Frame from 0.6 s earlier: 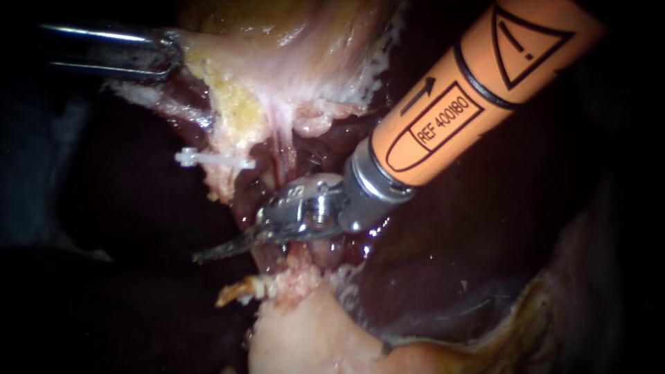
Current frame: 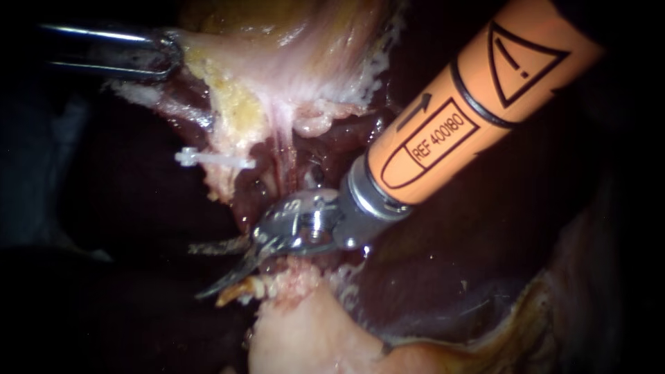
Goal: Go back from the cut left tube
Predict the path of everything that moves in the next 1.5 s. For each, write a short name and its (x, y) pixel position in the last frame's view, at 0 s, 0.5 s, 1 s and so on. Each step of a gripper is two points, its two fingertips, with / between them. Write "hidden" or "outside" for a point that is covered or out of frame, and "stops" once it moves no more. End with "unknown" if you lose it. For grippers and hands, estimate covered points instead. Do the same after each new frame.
right gripper: (188, 249)/(196, 297) (288, 235)/(295, 292) (396, 196)/(399, 262) (416, 184)/(419, 249)

